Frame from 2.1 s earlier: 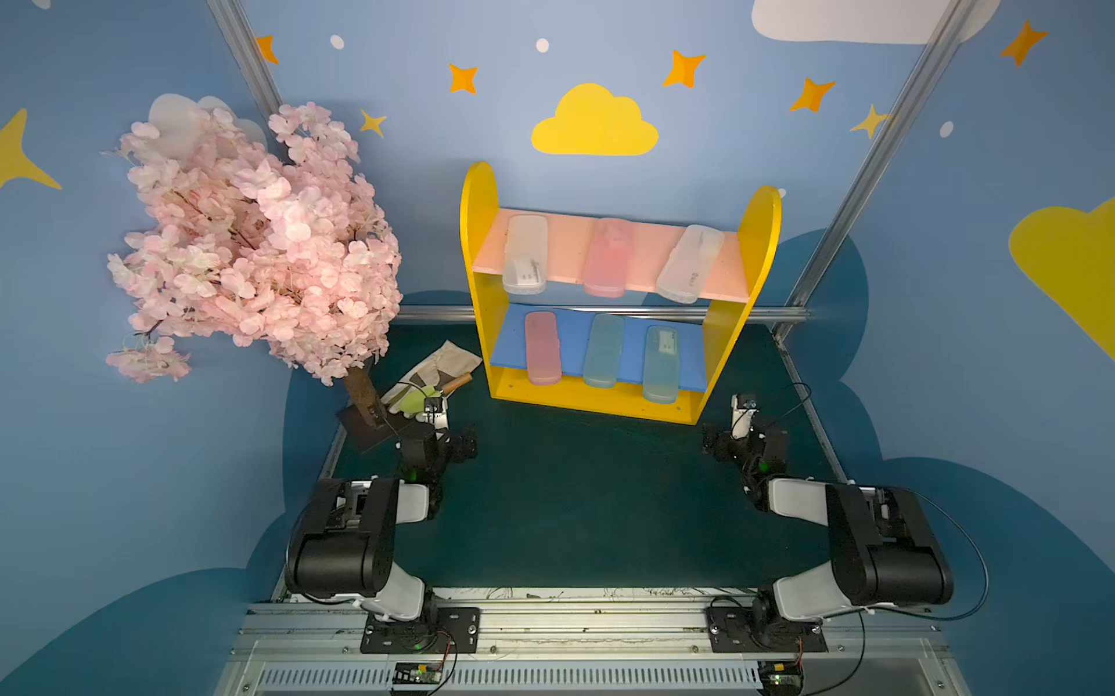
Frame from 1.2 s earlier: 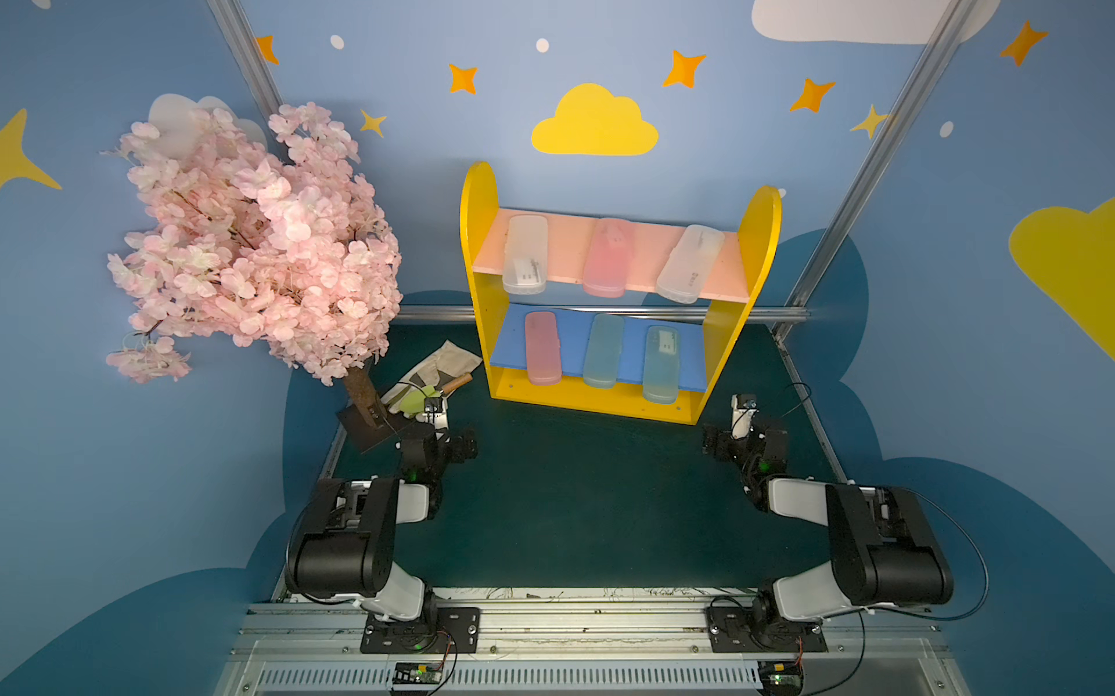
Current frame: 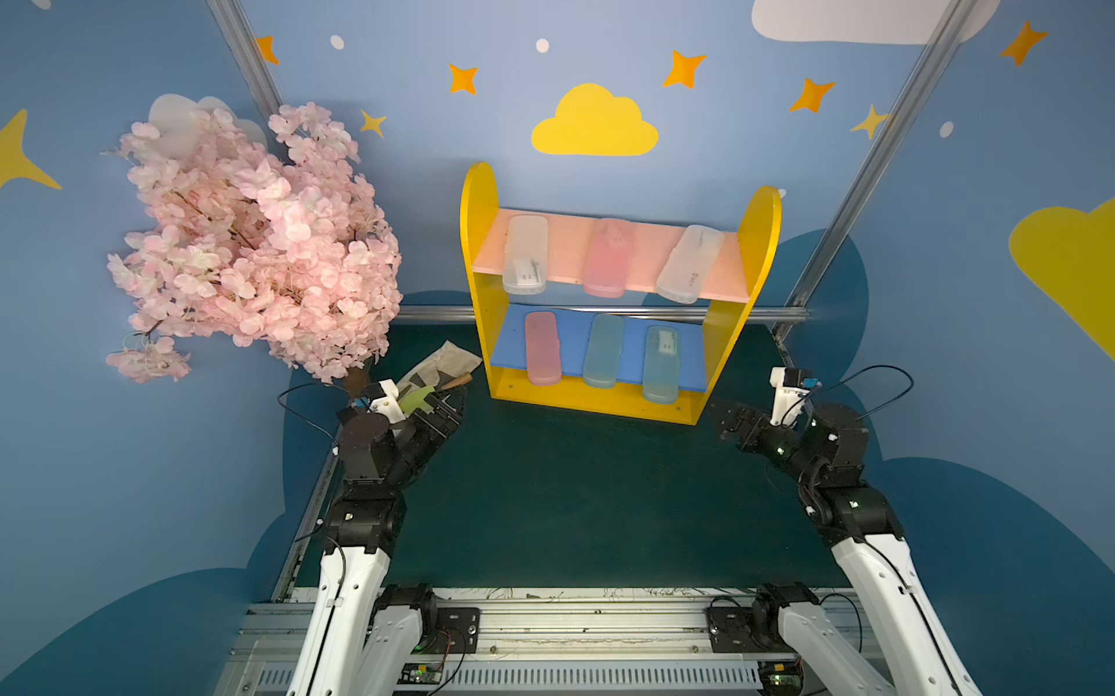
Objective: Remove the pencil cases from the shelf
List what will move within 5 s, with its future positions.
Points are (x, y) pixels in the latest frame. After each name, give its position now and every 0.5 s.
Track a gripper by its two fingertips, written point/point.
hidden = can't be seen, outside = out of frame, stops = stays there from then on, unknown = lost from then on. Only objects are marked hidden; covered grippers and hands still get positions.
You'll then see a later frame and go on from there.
clear pencil case: (526, 254) (526, 254) (526, 254) (526, 254) (526, 254) (530, 264) (543, 314) (575, 366) (588, 378) stops
robot's left gripper: (443, 415)/(463, 388) (480, 360)/(489, 328) (498, 306)/(506, 274) (506, 296)/(512, 271) (514, 284)/(517, 270) (516, 281)/(517, 275) (524, 353)/(524, 348) (550, 416)/(550, 413) (557, 420)/(558, 418) stops
robot's right gripper: (709, 401)/(743, 407) (649, 427)/(680, 425) (648, 423)/(681, 421) (656, 424)/(690, 421) (658, 423)/(691, 420) (658, 425)/(692, 420) (663, 419)/(690, 414) (616, 427)/(621, 423) (607, 399)/(611, 402) (596, 385)/(597, 388) (593, 382)/(593, 384)

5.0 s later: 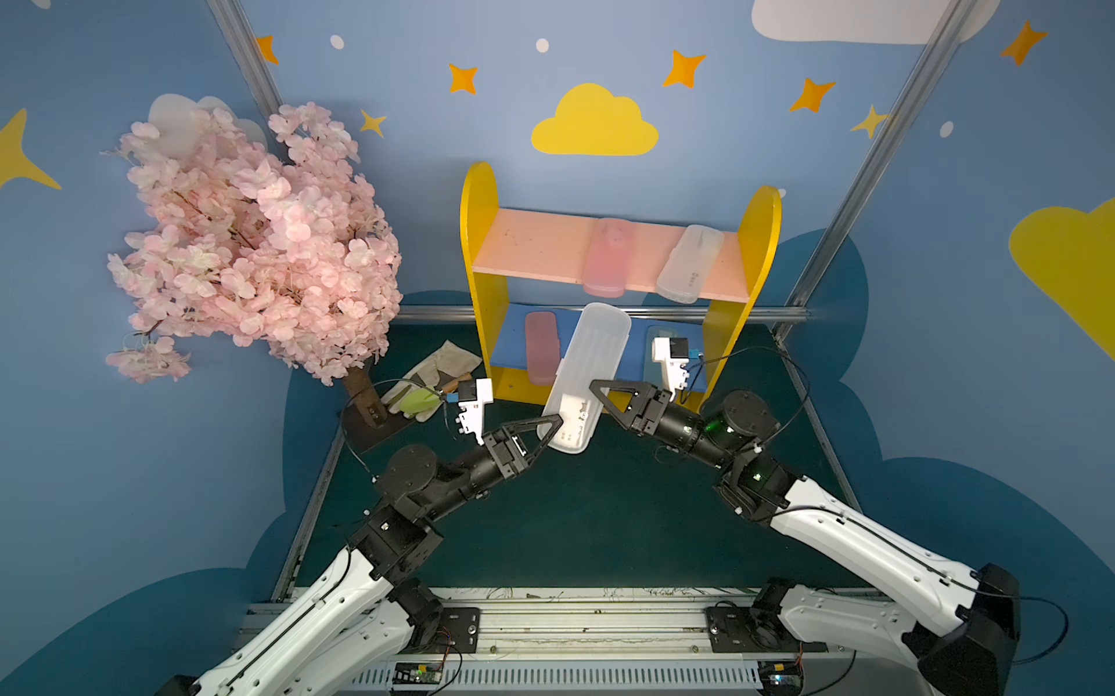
clear pencil case: (587, 378) (571, 414) (523, 466) (486, 469) (473, 476) (474, 480) stops
robot's left gripper: (555, 423)/(559, 419) (478, 436)/(505, 429) (436, 452)/(476, 442) (418, 462)/(458, 453) (415, 468)/(455, 459) (417, 469)/(458, 461) (430, 464)/(471, 456) (478, 432)/(513, 423) (533, 375)/(560, 356) (571, 328)/(590, 297) (582, 302)/(594, 275)
robot's right gripper: (593, 382)/(593, 384) (575, 419)/(579, 420) (522, 468)/(527, 469) (484, 464)/(489, 466) (473, 474)/(479, 477) (472, 476)/(484, 482) (483, 478)/(503, 487) (511, 472)/(541, 476) (574, 462)/(608, 453) (631, 454)/(667, 442) (648, 449)/(685, 439)

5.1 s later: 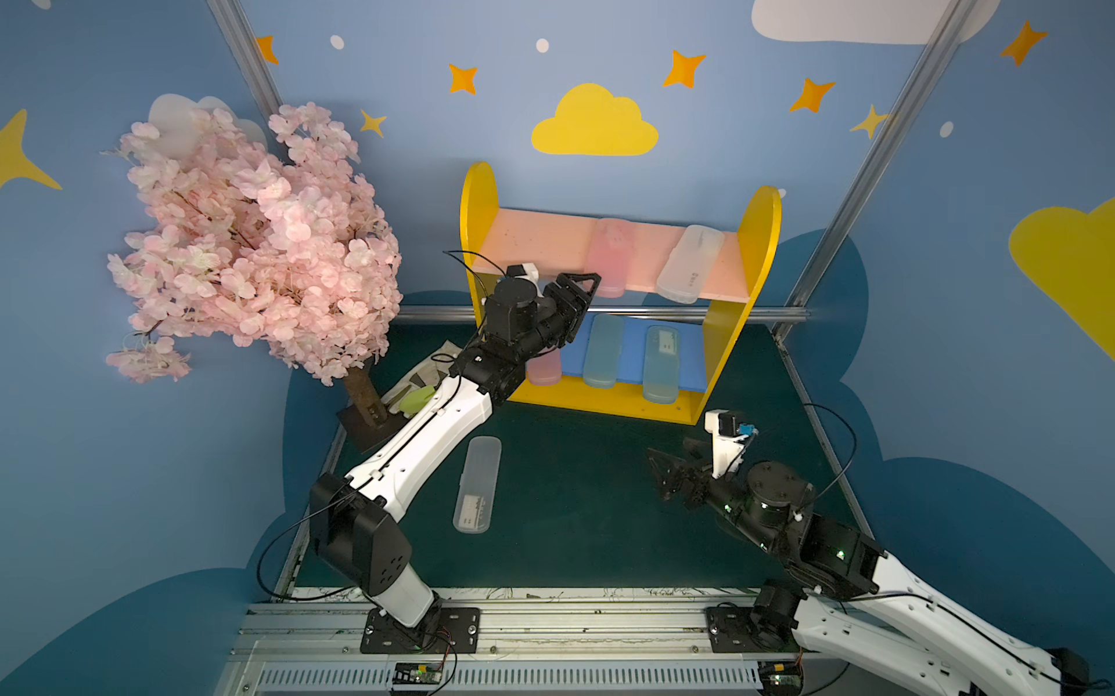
pink pencil case: (608, 258) (608, 258) (608, 258) (605, 266) (585, 311) (564, 356) (557, 371) (556, 375) (556, 396) (552, 444) (537, 480)
robot's left gripper: (585, 302)/(597, 276) (591, 287)/(600, 266) (597, 284)/(602, 272) (598, 282)/(600, 276) (564, 342)/(565, 338) (545, 402)/(546, 400) (538, 417)/(537, 414) (536, 417)/(536, 414) (516, 428)/(524, 417) (469, 456)/(498, 445) (454, 465)/(485, 453)
robot's right gripper: (649, 449)/(686, 439) (655, 450)/(692, 441) (661, 448)/(697, 440) (662, 449)/(698, 440) (644, 444)/(674, 432) (602, 405)/(619, 402) (570, 378)/(578, 383) (559, 373)/(561, 377) (561, 387)/(562, 389) (553, 443)/(557, 445) (534, 479)/(539, 481)

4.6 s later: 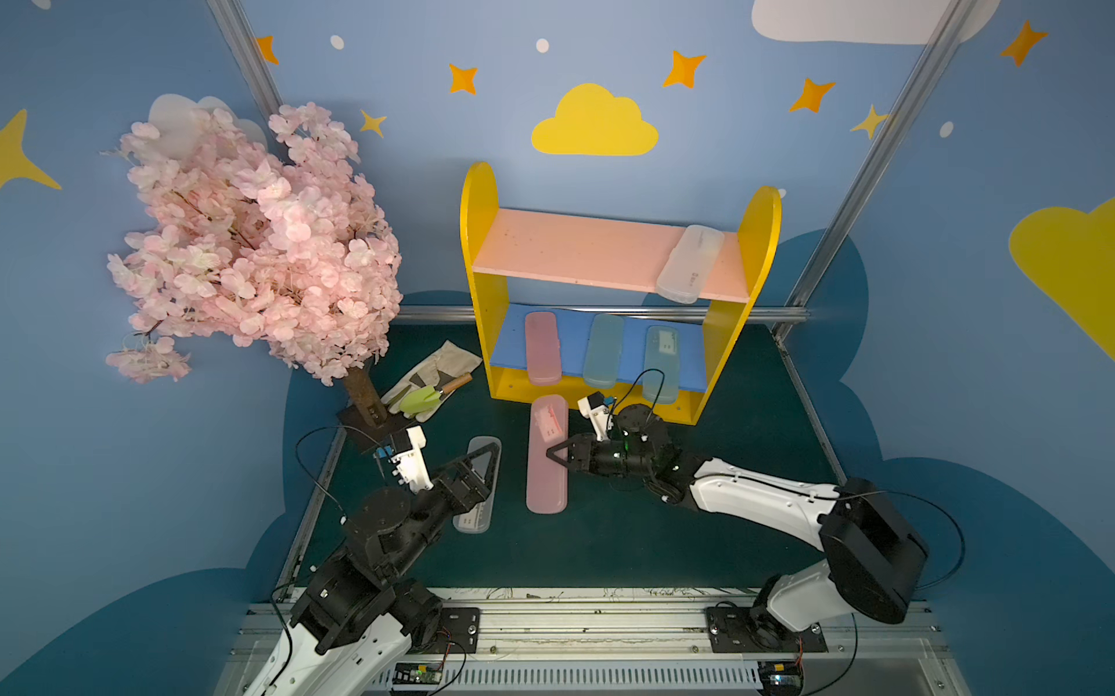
pink pencil case: (549, 454) (535, 484) (520, 479) (515, 481) stops
robot's left gripper: (466, 459)/(495, 447) (453, 465)/(484, 453) (452, 468)/(483, 455) (451, 468)/(481, 456) (451, 469)/(482, 456) (457, 468)/(488, 455) (499, 438)/(526, 419) (574, 371)/(595, 345) (634, 328)/(651, 300) (661, 309)/(673, 285) (671, 297)/(680, 278)
robot's right gripper: (548, 453)/(552, 454) (534, 480)/(539, 482) (521, 475)/(525, 478) (514, 478)/(519, 480) (509, 476)/(520, 483) (514, 478)/(532, 488) (542, 471)/(574, 475) (614, 460)/(651, 456) (661, 457)/(699, 454) (676, 459)/(715, 457) (681, 460)/(719, 458)

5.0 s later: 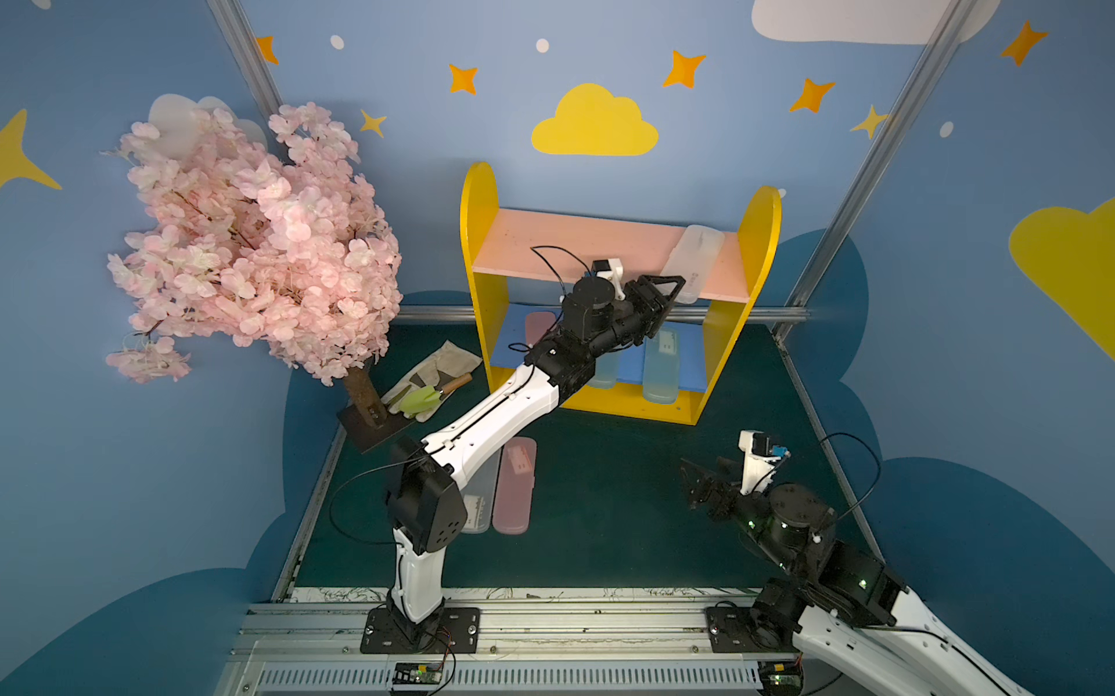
clear pencil case: (690, 263) (690, 263) (691, 264) (667, 278) (605, 323) (570, 358) (558, 364) (556, 365) (567, 396) (574, 449) (565, 476)
robot's left gripper: (671, 297)/(680, 278) (674, 292)/(684, 275) (681, 287)/(685, 281) (656, 311)/(660, 306) (588, 377)/(590, 374) (549, 412)/(549, 411) (543, 417)/(543, 416) (545, 417)/(545, 416) (503, 436)/(520, 425) (466, 454)/(498, 446) (469, 461)/(501, 451)
robot's right gripper: (681, 460)/(719, 458) (685, 461)/(724, 459) (689, 462)/(727, 460) (680, 460)/(716, 456) (638, 435)/(660, 429) (596, 393)/(606, 395) (568, 373)/(571, 378) (562, 369)/(562, 372) (569, 395)/(571, 396) (581, 463)/(586, 465) (566, 481)/(571, 483)

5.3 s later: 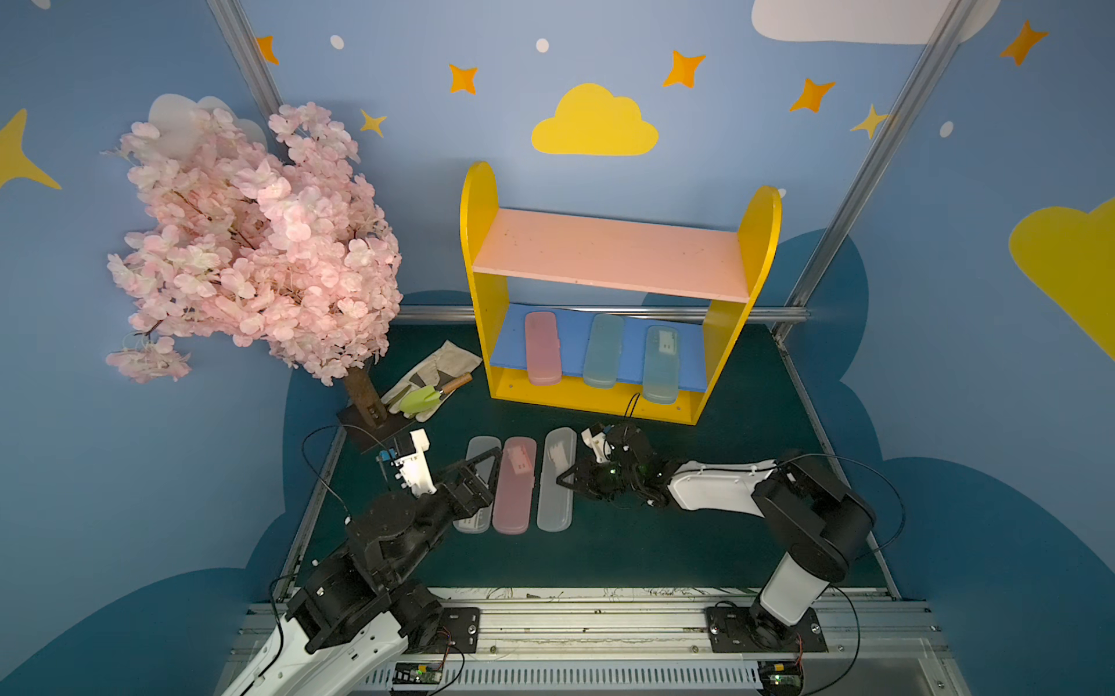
robot's left gripper: (467, 462)/(499, 452) (462, 461)/(492, 451) (465, 461)/(496, 450) (479, 459)/(514, 447) (499, 432)/(526, 410) (514, 407)/(534, 381) (522, 390)/(537, 369) (532, 382)/(542, 364) (536, 375)/(542, 366) (542, 365)/(544, 360) (547, 382)/(549, 379)
robot's right gripper: (558, 480)/(563, 483) (553, 484)/(558, 487) (548, 482)/(559, 489) (555, 482)/(577, 491) (579, 465)/(611, 463) (629, 470)/(663, 463) (637, 465)/(672, 458) (637, 465)/(672, 459) (637, 465)/(672, 458) (638, 465)/(673, 459) (626, 451)/(653, 447)

